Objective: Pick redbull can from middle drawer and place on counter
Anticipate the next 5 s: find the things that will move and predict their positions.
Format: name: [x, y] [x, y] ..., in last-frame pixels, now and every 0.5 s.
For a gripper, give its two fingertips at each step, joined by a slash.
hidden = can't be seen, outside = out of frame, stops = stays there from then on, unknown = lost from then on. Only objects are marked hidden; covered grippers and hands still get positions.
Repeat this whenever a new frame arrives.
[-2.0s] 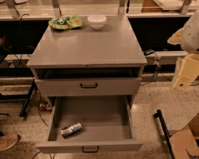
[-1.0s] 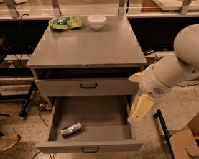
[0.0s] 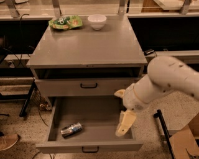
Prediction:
robot gripper: [118, 135]/[115, 94] [105, 139]/[104, 102] [100, 140]/[100, 105] [95, 138]/[95, 106] [87, 135]/[86, 106] [82, 136]/[81, 108] [80, 136]/[79, 108] [78, 137]/[76, 111] [76, 139]/[74, 113] [73, 136]/[72, 120] [73, 133]/[72, 122]

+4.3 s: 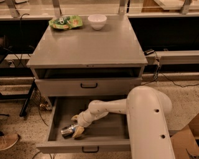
silver and blue Red Bull can: [71, 130] [71, 128] [77, 123] [85, 115] [89, 113] [97, 98] [101, 86] [102, 74] [104, 58] [104, 51] [103, 43]
robot gripper: [73, 137]/[72, 120] [73, 134]/[72, 121] [79, 128]/[78, 117] [89, 121]/[87, 109] [92, 119]/[90, 107] [101, 104]/[99, 91] [105, 93]/[102, 79] [107, 81]/[104, 67] [110, 66]/[107, 51] [108, 58]/[108, 45] [107, 51]/[108, 40]

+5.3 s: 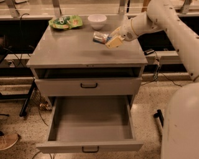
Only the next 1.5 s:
silver and blue Red Bull can: [103, 39] [103, 41] [104, 43] [104, 44]
robot gripper: [106, 46]/[109, 37] [106, 49]/[111, 35] [106, 51]/[114, 34] [107, 53]/[115, 33]

